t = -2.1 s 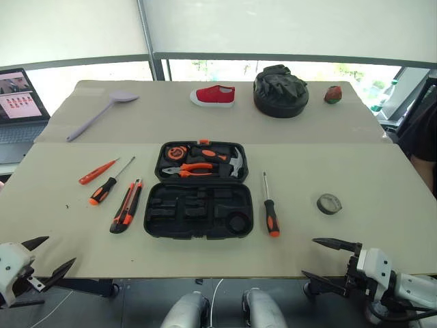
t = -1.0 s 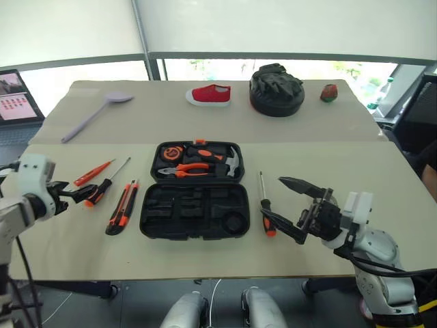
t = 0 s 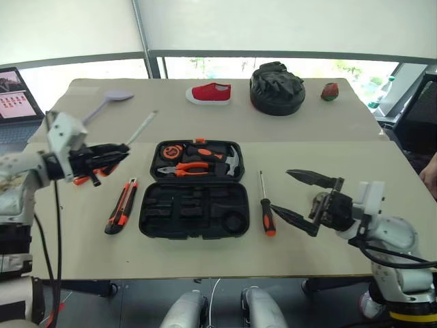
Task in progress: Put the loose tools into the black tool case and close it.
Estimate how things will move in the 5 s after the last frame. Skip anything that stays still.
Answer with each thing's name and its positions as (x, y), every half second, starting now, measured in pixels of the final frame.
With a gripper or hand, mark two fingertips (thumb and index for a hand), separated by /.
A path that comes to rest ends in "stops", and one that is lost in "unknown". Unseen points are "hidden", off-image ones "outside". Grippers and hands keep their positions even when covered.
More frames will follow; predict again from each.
black and orange screwdriver: (120, 150) (159, 168) (174, 183) (182, 193) (182, 193) (183, 193) (183, 195) (184, 194) (184, 194) (178, 196) (173, 196)
black and orange screwdriver: (267, 210) (265, 210) (265, 209) (263, 209) (264, 209) (264, 209) (263, 209) (262, 210) (265, 206) (269, 190) (211, 197)
orange voltage tester pen: (92, 173) (89, 174) (88, 175) (85, 177) (87, 177) (88, 176) (88, 178) (89, 177) (90, 177) (84, 179) (79, 180)
orange and black utility knife: (122, 207) (120, 208) (119, 209) (116, 210) (118, 210) (119, 210) (119, 212) (121, 210) (121, 210) (115, 213) (110, 215)
left gripper: (126, 146)/(129, 153) (162, 164)/(163, 172) (177, 177)/(177, 185) (184, 175)/(182, 191) (181, 175)/(183, 192) (178, 174)/(184, 193) (165, 180)/(171, 211) (173, 186)/(174, 219) (178, 188)/(178, 222) (164, 179)/(175, 211) (131, 192)/(147, 220)
right gripper: (285, 171)/(270, 205) (283, 174)/(269, 208) (277, 179)/(263, 212) (273, 185)/(259, 218) (288, 197)/(272, 226) (302, 208)/(285, 234) (314, 228)/(295, 248) (289, 219)/(273, 231) (273, 208)/(260, 214) (274, 194)/(265, 199) (215, 192)/(214, 203)
human hand: (436, 189)/(436, 200) outside outside outside outside outside outside outside outside (408, 163)/(405, 167) (406, 159)/(400, 163)

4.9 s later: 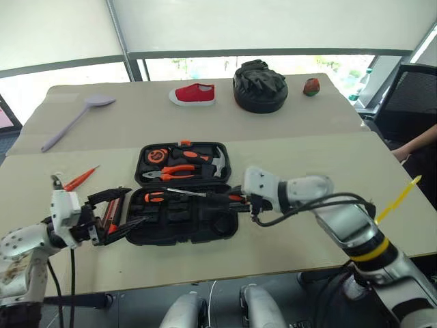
black and orange screwdriver: (213, 197) (203, 197) (201, 200) (200, 202) stops
orange voltage tester pen: (79, 180) (79, 180) (77, 181) (77, 181) (78, 181) (72, 184) (73, 184) (78, 181) (70, 188) (79, 189) (84, 189)
orange and black utility knife: (110, 215) (113, 215) (111, 215) (111, 215) (111, 215) (106, 219) (107, 218) (111, 216) (103, 222) (104, 220) (108, 218)
left gripper: (132, 189)/(148, 217) (126, 202)/(141, 231) (128, 198)/(143, 226) (130, 198)/(145, 225) (130, 196)/(146, 223) (107, 197)/(127, 220) (51, 209)/(79, 220) (14, 214)/(43, 213) (64, 174)/(91, 174) (66, 184)/(91, 185) (75, 191)/(101, 190)
right gripper: (217, 193)/(216, 203) (208, 191)/(208, 201) (203, 194)/(204, 204) (202, 173)/(197, 202) (190, 194)/(193, 201) (191, 191)/(192, 199) (218, 176)/(211, 194) (256, 165)/(240, 197) (254, 164)/(237, 195) (255, 163)/(238, 195) (251, 166)/(237, 199)
human hand: (406, 159)/(400, 163) outside outside (426, 180)/(434, 193) (424, 177)/(423, 183) (408, 173)/(400, 169) (413, 176)/(406, 174) (426, 181)/(420, 181) (422, 177)/(422, 182) (425, 175)/(424, 180) (427, 176)/(426, 181)

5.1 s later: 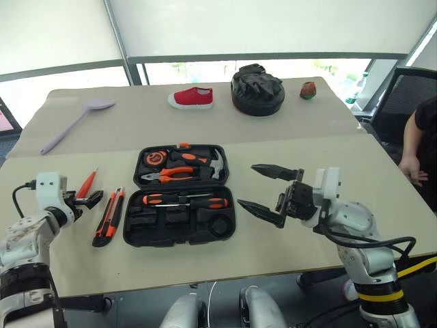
orange voltage tester pen: (85, 189) (88, 189) (89, 188) (63, 186) (68, 194) (71, 202) (71, 208) (68, 210) (73, 212) (69, 208) (78, 211)
left gripper: (77, 192)/(103, 191) (83, 191)/(101, 191) (86, 190)/(94, 191) (56, 187)/(61, 191) (59, 195)/(70, 203) (63, 206)/(85, 218) (65, 206)/(93, 217) (67, 207)/(90, 207) (73, 212)/(82, 211) (66, 208)/(73, 211) (77, 202)/(85, 215)
right gripper: (251, 167)/(237, 200) (250, 168)/(236, 201) (249, 169)/(236, 202) (248, 170)/(234, 202) (245, 169)/(230, 200) (242, 169)/(228, 200) stops
human hand: (427, 176)/(427, 181) (429, 177)/(428, 182) (431, 178)/(430, 183) (430, 175)/(430, 180) (431, 175)/(430, 180) (429, 174)/(428, 179) (426, 172)/(425, 177) (421, 168)/(421, 173) (423, 168)/(423, 173) (422, 171)/(422, 175) (429, 173)/(429, 178)

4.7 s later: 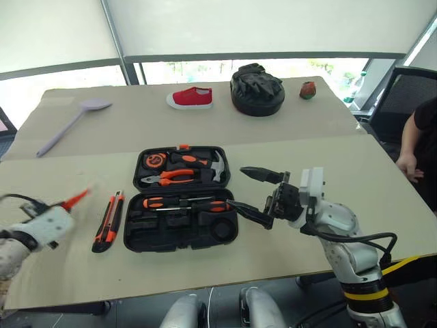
orange voltage tester pen: (68, 205) (85, 215) (81, 219) (77, 220) (73, 222) (74, 219) (134, 219) (157, 219) (158, 217) stops
orange and black utility knife: (108, 223) (114, 223) (114, 226) (113, 226) (112, 227) (114, 225) (113, 226) (112, 226) (115, 224) stops
left gripper: (64, 202)/(70, 210) (85, 202)/(94, 218) (79, 215)/(106, 236) (76, 215)/(97, 230) (74, 215)/(88, 224) (79, 210)/(86, 214) (136, 212)/(140, 220) (157, 213)/(159, 223) (158, 211)/(160, 223) (164, 201)/(164, 215) (167, 203)/(166, 211)
right gripper: (240, 169)/(226, 200) (238, 167)/(225, 198) (235, 169)/(222, 201) (233, 170)/(222, 205) (232, 171)/(221, 209) (231, 172)/(221, 212) (242, 174)/(233, 212) (246, 175)/(237, 213) (243, 175)/(234, 213) (241, 176)/(231, 213) (239, 175)/(229, 212)
human hand: (422, 173)/(422, 178) (434, 174)/(433, 178) (425, 169)/(425, 174) (422, 168)/(422, 173) (420, 167)/(419, 171) (421, 168)/(421, 172) (419, 167)/(418, 171) (418, 166)/(418, 171) (420, 169)/(420, 173) (423, 171)/(423, 175) (423, 171)/(423, 175)

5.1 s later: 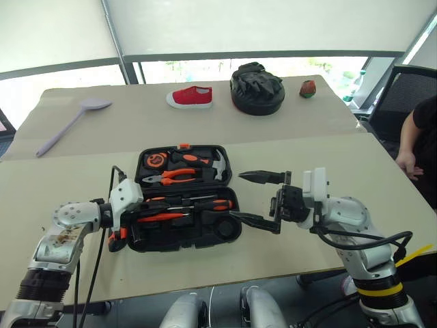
orange and black utility knife: (117, 223) (115, 224) (116, 223) (116, 224) (114, 224) (119, 220) (114, 223) (118, 220) (112, 215) (135, 208) (162, 228)
left gripper: (168, 204)/(166, 210) (165, 210)/(163, 216) (169, 211)/(167, 216) (156, 212)/(158, 218) (83, 218)/(99, 226) (24, 257)/(58, 258) (94, 227)/(124, 228) (99, 228)/(129, 232) (107, 218)/(122, 218) (129, 206)/(140, 221) (154, 219)/(156, 239)
right gripper: (238, 175)/(229, 212) (238, 174)/(228, 211) (238, 174)/(227, 209) (241, 175)/(231, 211) (256, 184)/(248, 221) (260, 190)/(253, 228) (252, 184)/(246, 225) (248, 180)/(241, 220) (246, 178)/(238, 217) (251, 186)/(247, 227) (253, 188)/(249, 229)

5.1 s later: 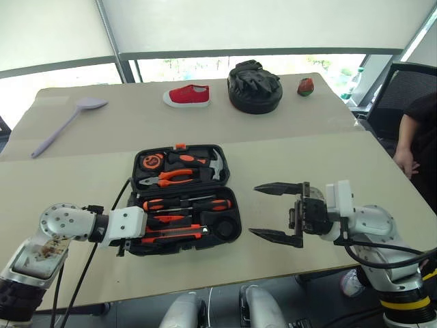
left gripper: (158, 223)/(160, 243) (167, 221)/(166, 243) (172, 200)/(175, 225) (184, 230)/(183, 235) (188, 229)/(186, 234) (192, 230)/(189, 234) (189, 228)/(183, 234) (175, 215)/(175, 229) (158, 199)/(165, 224) (166, 194)/(174, 227) (188, 195)/(194, 232)
right gripper: (253, 188)/(249, 230) (254, 189)/(248, 230) (255, 189)/(249, 228) (256, 189)/(249, 228) (257, 191)/(251, 230) (258, 191)/(251, 229) (258, 191)/(251, 228) (294, 204)/(281, 235) (339, 220)/(320, 243) (345, 215)/(328, 237) (324, 195)/(313, 219)
human hand: (419, 165)/(417, 173) (421, 167)/(420, 176) (425, 170)/(423, 178) (422, 168)/(421, 176) (417, 172)/(414, 180) (421, 172)/(419, 179) (420, 168)/(418, 176) (421, 170)/(419, 178) (420, 170)/(418, 178) (414, 165)/(413, 173) (418, 166)/(416, 174)

